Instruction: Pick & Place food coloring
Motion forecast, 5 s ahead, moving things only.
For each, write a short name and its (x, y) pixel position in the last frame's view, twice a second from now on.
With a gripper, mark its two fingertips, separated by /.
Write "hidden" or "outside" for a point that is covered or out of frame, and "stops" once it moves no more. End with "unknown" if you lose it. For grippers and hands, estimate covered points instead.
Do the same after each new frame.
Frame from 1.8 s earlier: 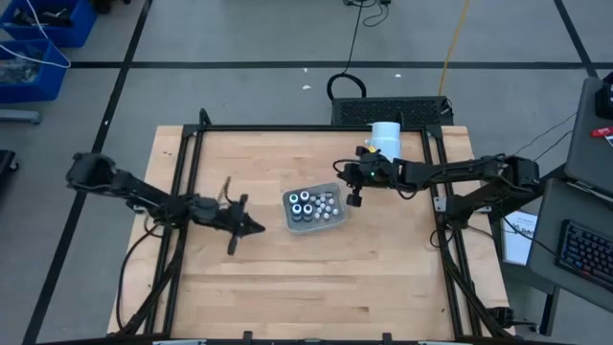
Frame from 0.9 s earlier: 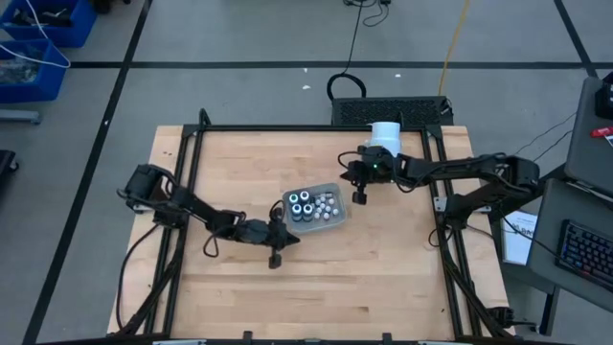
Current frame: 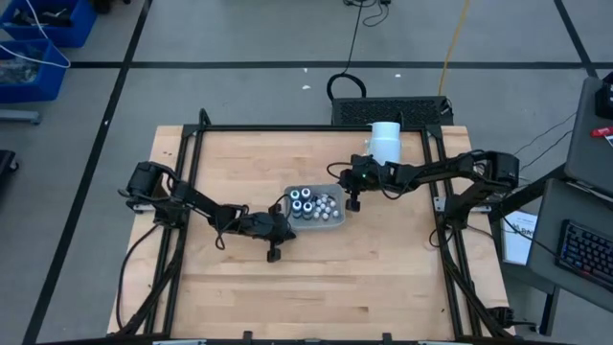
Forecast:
robot's left gripper: (297, 237)/(297, 238) (297, 239)/(297, 242) (275, 234)/(275, 235) (247, 200)/(247, 201) (241, 197)/(241, 197) stops
robot's right gripper: (335, 183)/(335, 183) (333, 180)/(333, 180) (346, 174)/(346, 174) (370, 187)/(370, 187) (377, 184)/(377, 184) (377, 188)/(377, 188) (384, 186)/(384, 186) (387, 204)/(387, 204) (387, 200)/(387, 200) (383, 204)/(383, 204) (383, 203)/(383, 203)

